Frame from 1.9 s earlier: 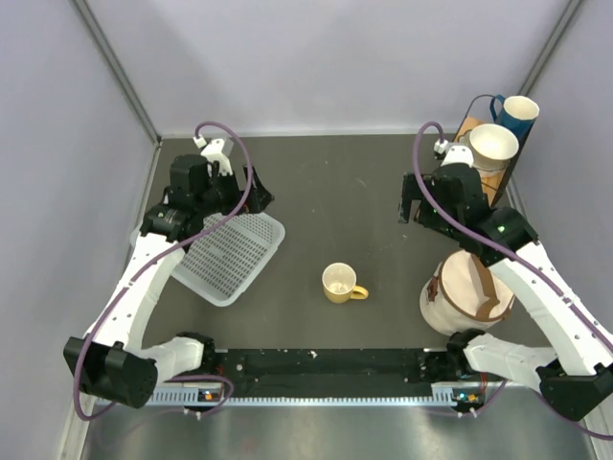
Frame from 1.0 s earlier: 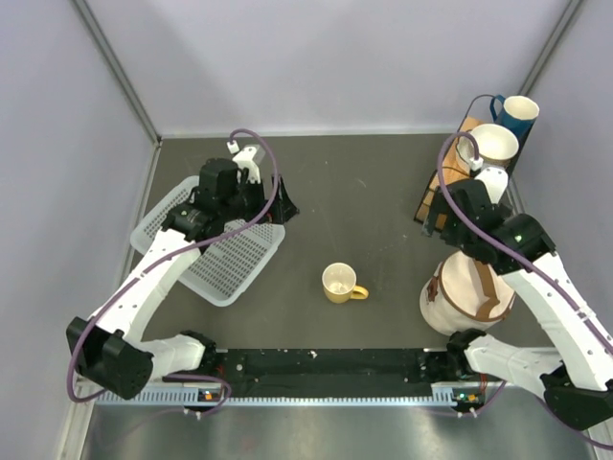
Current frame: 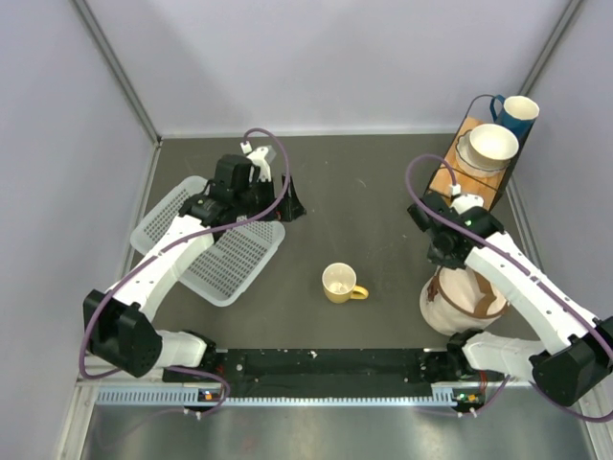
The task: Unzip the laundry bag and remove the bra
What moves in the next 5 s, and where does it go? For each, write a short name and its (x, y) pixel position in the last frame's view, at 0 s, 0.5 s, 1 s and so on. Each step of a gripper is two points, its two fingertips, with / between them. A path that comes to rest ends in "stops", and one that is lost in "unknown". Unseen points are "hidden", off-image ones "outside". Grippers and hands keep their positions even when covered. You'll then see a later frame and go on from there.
cream laundry bag with brown trim: (464, 295) (412, 258) (372, 228) (367, 224) (368, 223) (370, 219) (372, 217) (368, 212) (352, 189) (343, 177) (343, 177)
robot's left gripper: (277, 211)/(305, 212) (276, 208)/(304, 209) (270, 205)/(300, 205) (290, 208)/(318, 206) (345, 235)/(359, 231) (340, 199)/(346, 198) (330, 221)/(357, 216) (346, 216)/(348, 215) (319, 172)/(339, 166) (298, 195)/(323, 184) (325, 196)/(346, 179)
robot's right gripper: (447, 260)/(447, 260) (420, 231)/(420, 231) (332, 204)/(358, 198) (372, 186)/(409, 183) (410, 197)/(449, 199) (410, 204)/(449, 206) (409, 208)/(448, 210) (409, 210)/(448, 211) (403, 215)/(441, 216) (391, 214)/(428, 214) (393, 208)/(429, 208)

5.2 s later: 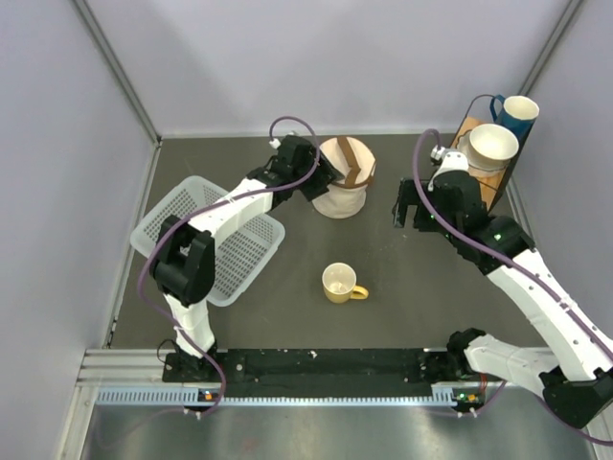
cream laundry bag with brown trim: (343, 177) (342, 182) (348, 184) (347, 181) (354, 189) (366, 199) (370, 202) (372, 201) (372, 200) (370, 207) (370, 216)
robot's left gripper: (328, 189)/(342, 177) (330, 183)/(330, 183) (328, 183)/(328, 183) (327, 178)/(327, 178) (322, 186)/(331, 178) (325, 200)/(338, 202) (344, 223)/(354, 226) (352, 214)/(360, 215) (358, 217)/(358, 217) (334, 207)/(334, 207) (313, 202)/(316, 203)
robot's right gripper: (395, 209)/(432, 209) (386, 219)/(420, 218) (365, 198)/(394, 204) (361, 189)/(381, 197) (367, 191)/(368, 191) (375, 197)/(375, 197) (376, 197)/(377, 197) (377, 196)/(377, 196) (378, 194)/(378, 195) (378, 199)/(379, 199) (379, 216)/(379, 216)

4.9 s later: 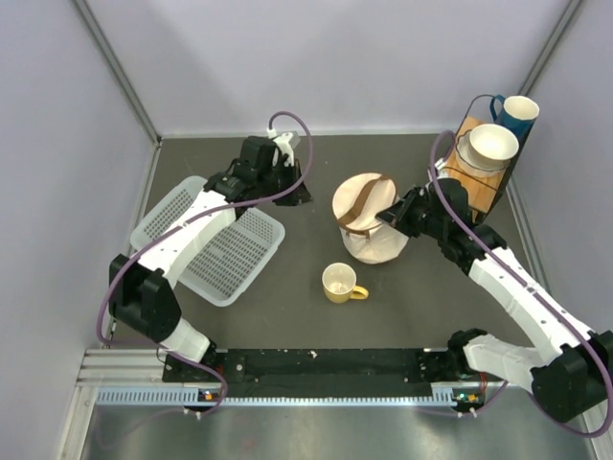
cream laundry bag with brown trim: (370, 218) (369, 210) (371, 210) (373, 209) (367, 208) (359, 216) (346, 212) (345, 213) (358, 222) stops
robot's left gripper: (313, 200)/(313, 200) (321, 218)/(340, 225) (334, 221)/(349, 227) (344, 220)/(349, 222) (342, 218)/(342, 218) (320, 207)/(320, 207) (320, 204)/(320, 204) (325, 217)/(325, 217) (333, 228)/(333, 228) (334, 233)/(334, 233) (337, 239)/(337, 239)
robot's right gripper: (379, 215)/(379, 215) (376, 205)/(376, 206) (376, 205)/(376, 205) (376, 204)/(377, 204) (376, 203)/(377, 203) (370, 207)/(370, 208) (357, 211)/(357, 211) (358, 191)/(378, 193) (379, 211)/(404, 228) (364, 229)/(387, 250) (354, 229)/(363, 241)

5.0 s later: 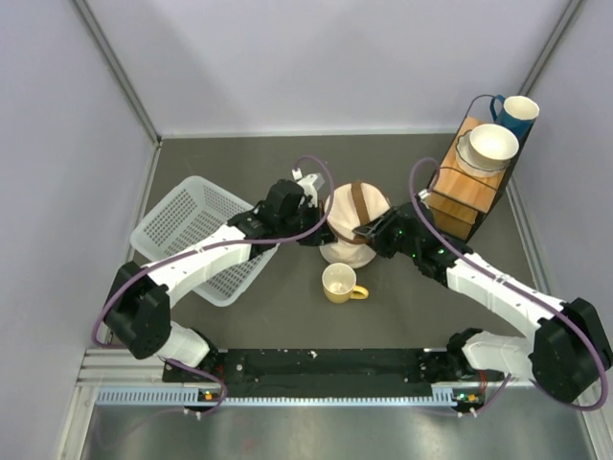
robot's left gripper: (337, 240)/(337, 240) (317, 228)/(317, 228) (311, 224)/(311, 224) (319, 237)/(319, 237) (333, 250)/(333, 250) (324, 241)/(324, 241) (314, 233)/(314, 233) (327, 241)/(327, 241) (338, 252)/(338, 252) (313, 230)/(313, 230) (314, 228)/(314, 228)
robot's right gripper: (356, 230)/(362, 237) (354, 217)/(355, 217) (347, 220)/(369, 218) (367, 223)/(392, 237) (349, 228)/(367, 247) (361, 219)/(362, 220) (354, 220)/(371, 222) (370, 225)/(394, 237) (364, 236)/(365, 236) (364, 224)/(364, 224) (366, 227)/(367, 227)

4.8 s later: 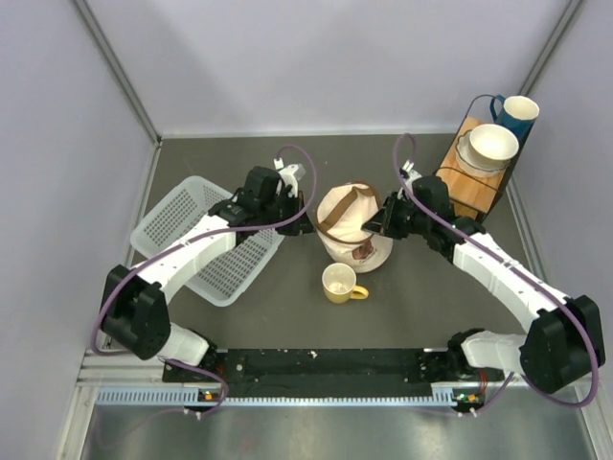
robot's left gripper: (314, 230)/(314, 230) (314, 229)/(314, 229) (327, 250)/(327, 250) (332, 250)/(332, 250) (315, 226)/(315, 226) (314, 223)/(314, 223) (296, 200)/(322, 203) (339, 212)/(364, 222) (353, 205)/(353, 205) (349, 206)/(349, 206) (346, 196)/(346, 196)
robot's right gripper: (366, 227)/(366, 227) (359, 224)/(386, 232) (352, 242)/(374, 258) (358, 235)/(359, 236) (364, 234)/(365, 234) (364, 221)/(391, 227) (376, 214)/(406, 220) (411, 199)/(445, 208) (408, 207)/(437, 214) (385, 214)/(391, 214) (364, 201)/(380, 203)

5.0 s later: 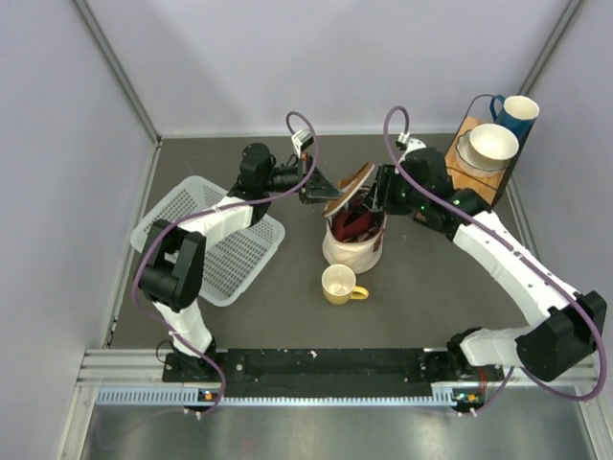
cream laundry bag with brown trim: (353, 223) (353, 224) (352, 225) (343, 227) (337, 226) (328, 209) (337, 207) (346, 198) (349, 201) stops
dark red bra: (354, 227) (354, 227) (353, 227) (344, 229) (339, 229) (333, 213) (338, 218) (337, 203) (342, 204) stops
robot's left gripper: (346, 196)/(346, 196) (344, 197)/(344, 197) (343, 200)/(343, 200) (341, 196)/(341, 196) (339, 178)/(341, 173) (279, 154)/(290, 148) (281, 169)/(292, 165) (293, 177)/(304, 175) (319, 192)/(335, 192) (337, 186)/(348, 186) (345, 199)/(345, 199)
robot's right gripper: (365, 201)/(379, 202) (373, 199)/(393, 178) (362, 187)/(374, 156) (360, 179)/(361, 175) (369, 175)/(369, 175) (372, 169)/(373, 169) (388, 174)/(389, 174) (395, 180)/(395, 180) (393, 204)/(394, 204) stops

